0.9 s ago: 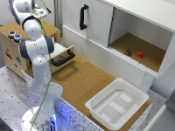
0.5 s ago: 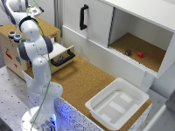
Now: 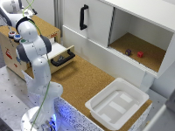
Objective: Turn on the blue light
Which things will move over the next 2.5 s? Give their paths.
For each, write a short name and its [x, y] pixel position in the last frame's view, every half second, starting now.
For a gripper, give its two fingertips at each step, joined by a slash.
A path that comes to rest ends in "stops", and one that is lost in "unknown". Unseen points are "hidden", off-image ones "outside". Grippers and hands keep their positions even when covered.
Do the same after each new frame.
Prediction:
gripper: [21, 25]/[11, 28] [20, 25]/[12, 28] [18, 27]/[16, 28] [19, 30]/[19, 30] [19, 30]/[19, 30] [20, 21]/[18, 21]

